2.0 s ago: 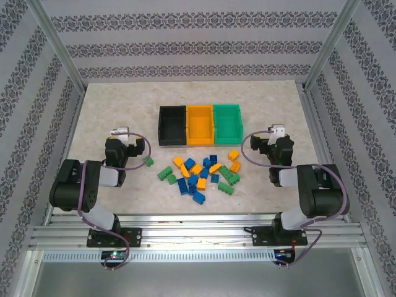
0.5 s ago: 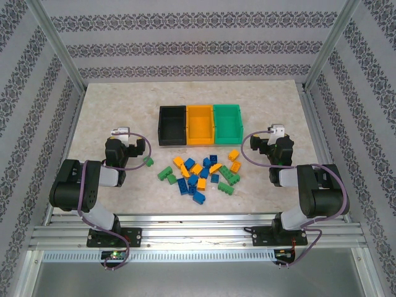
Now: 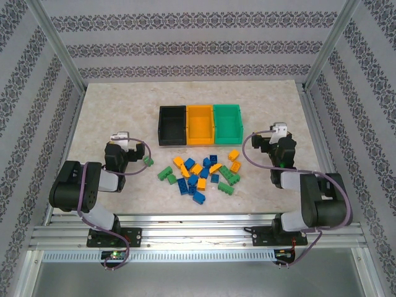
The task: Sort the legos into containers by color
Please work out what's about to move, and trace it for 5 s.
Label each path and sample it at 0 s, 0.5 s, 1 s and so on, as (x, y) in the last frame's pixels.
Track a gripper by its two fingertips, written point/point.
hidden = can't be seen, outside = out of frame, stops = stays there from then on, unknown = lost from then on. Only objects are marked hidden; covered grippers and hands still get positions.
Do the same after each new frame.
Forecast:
small orange brick: (233, 155) (233, 155) (233, 155) hidden hidden hidden hidden (227, 128) (225, 121) stops
robot's left gripper: (118, 141)/(139, 141) (107, 128)/(129, 125) (123, 131)/(142, 126) (133, 142)/(150, 135) (138, 147)/(154, 139) (139, 147)/(154, 139) (147, 155)/(163, 148) (167, 160)/(184, 161) (188, 156)/(200, 159) (193, 156)/(204, 160) (201, 158)/(210, 162)
robot's right gripper: (258, 131)/(279, 131) (265, 124)/(285, 129) (237, 142)/(255, 146) (229, 158)/(246, 158) (227, 156)/(239, 156) (230, 153)/(238, 153) (233, 121)/(241, 122) (228, 130)/(241, 131) (239, 139)/(253, 140) (243, 142)/(257, 144) (243, 143)/(257, 145)

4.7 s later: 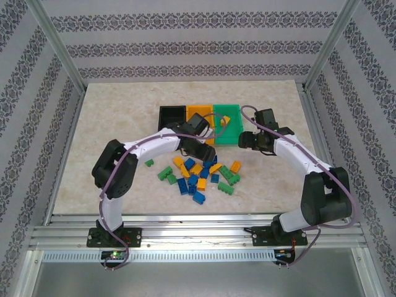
small blue brick: (207, 163) hidden hidden hidden hidden (205, 119) stops
rectangular orange brick: (235, 166) (235, 166) (235, 166) (235, 166) (235, 166) (235, 166) (233, 161) (197, 133) (173, 125) (169, 129) (169, 129)
robot's left gripper: (200, 154)/(210, 157) (201, 158)/(211, 162) (202, 160)/(211, 165) (202, 160)/(208, 163) (196, 121)/(203, 123) (187, 131)/(200, 134) (170, 142)/(184, 145) (148, 154)/(162, 151) (148, 155)/(161, 152) (164, 160)/(175, 159) (170, 162)/(183, 163)
robot's right gripper: (242, 142)/(256, 144) (243, 143)/(257, 145) (243, 143)/(257, 145) (243, 144)/(257, 146) (234, 154)/(248, 155) (228, 166)/(242, 167) (231, 164)/(236, 164) (191, 124)/(196, 124) (170, 116)/(180, 115) (187, 130)/(197, 128) (211, 143)/(222, 142)

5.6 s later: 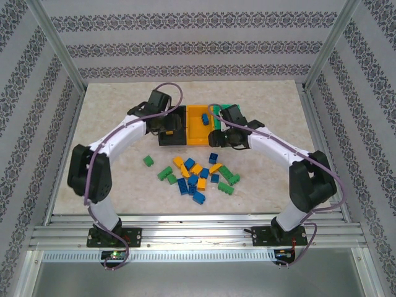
rectangular orange brick: (169, 129) (169, 129) (169, 129) (169, 129) (169, 129) (170, 130) (171, 126) hidden (231, 130) stops
robot's left gripper: (164, 126)/(176, 124) (165, 122)/(176, 122) (165, 124)/(176, 124) (166, 131)/(175, 131) (168, 131)/(172, 131) (172, 132)/(174, 132) (173, 131)/(173, 131) (181, 114)/(181, 114) (237, 117)/(237, 117) (226, 122)/(237, 124) (210, 124)/(221, 125)
robot's right gripper: (212, 141)/(223, 140) (222, 146)/(233, 146) (224, 147)/(235, 146) (226, 148)/(237, 148) (227, 147)/(239, 146) (228, 147)/(240, 146) (228, 147)/(239, 146) (232, 144)/(244, 144) (247, 145)/(258, 148) (232, 181)/(244, 182) (228, 180)/(241, 182)

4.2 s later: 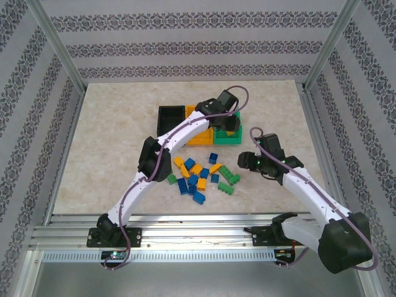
rectangular green brick: (234, 179) (233, 180) (232, 180) (232, 178) (203, 137) (173, 128) (172, 125) (170, 122) (170, 121) (170, 121) hidden
small green brick: hidden hidden hidden (148, 161) hidden hidden hidden (148, 161) (148, 151) hidden (170, 131)
robot's left gripper: (229, 125)/(235, 126) (224, 119)/(235, 121) (196, 135)/(207, 136) (182, 148)/(193, 148) (167, 153)/(177, 150) (147, 161)/(158, 156) (142, 170)/(155, 164) (145, 162)/(152, 160) (148, 143)/(154, 141) (160, 119)/(169, 117) (161, 126)/(172, 124)
robot's right gripper: (241, 160)/(252, 162) (232, 184)/(246, 185) (225, 176)/(237, 177) (229, 173)/(234, 174) (201, 134)/(206, 134) (171, 113)/(181, 112) (184, 128)/(195, 126) (207, 140)/(218, 138) (219, 151)/(230, 150) (222, 173)/(233, 171) (221, 190)/(232, 186)

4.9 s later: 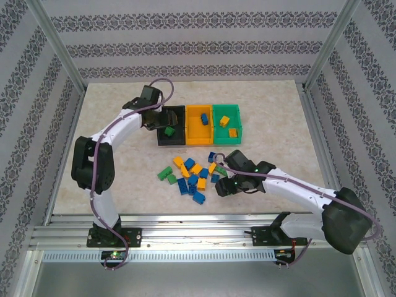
small green brick: (170, 131) (170, 131) (170, 131) (170, 131) (173, 127) (176, 124) (176, 124) (176, 124) hidden (178, 123) (178, 123)
long green brick: hidden hidden hidden (183, 138) (167, 126) stops
long green brick: (165, 173) (165, 173) (165, 173) (165, 173) (165, 173) (165, 173) (165, 173) (166, 168) (172, 142) (172, 135) (170, 137)
robot's left gripper: (162, 124)/(173, 122) (158, 129)/(169, 127) (149, 140)/(164, 137) (141, 151)/(159, 144) (145, 156)/(159, 150) (160, 169)/(173, 168) (162, 170)/(172, 171) (165, 165)/(168, 165) (166, 122)/(170, 122) (161, 130)/(174, 132) (152, 150)/(166, 151)
robot's right gripper: (219, 189)/(230, 186) (223, 192)/(232, 189) (220, 187)/(223, 186) (179, 140)/(183, 139) (170, 127)/(179, 125) (191, 146)/(201, 143) (195, 147)/(205, 145) (198, 150)/(209, 147) (213, 164)/(224, 161) (220, 174)/(232, 171) (217, 172)/(227, 169)

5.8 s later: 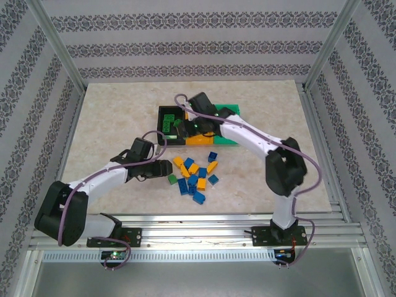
flat green brick: (180, 129) (168, 121) (168, 121) (168, 121) (168, 121) (167, 120) stops
small green brick: (172, 179) (172, 179) hidden hidden hidden hidden (178, 120) stops
dark blue square brick: (212, 157) (212, 157) (212, 157) (212, 157) (212, 157) hidden hidden (189, 152) hidden hidden hidden
robot's left gripper: (160, 171)/(171, 170) (165, 176)/(176, 176) (166, 177)/(176, 178) (169, 179)/(173, 179) (168, 155)/(172, 155) (164, 117)/(175, 117) (161, 134)/(173, 134) (160, 152)/(171, 151) (165, 154)/(175, 153) (163, 158)/(173, 157) (162, 158)/(173, 157)
robot's right gripper: (182, 130)/(188, 129) (173, 128)/(183, 126) (183, 137)/(193, 135) (191, 142)/(200, 141) (197, 144)/(207, 143) (205, 155)/(215, 153) (207, 158)/(218, 156) (207, 158)/(218, 156) (193, 152)/(204, 149) (184, 152)/(195, 149) (187, 153)/(193, 151)

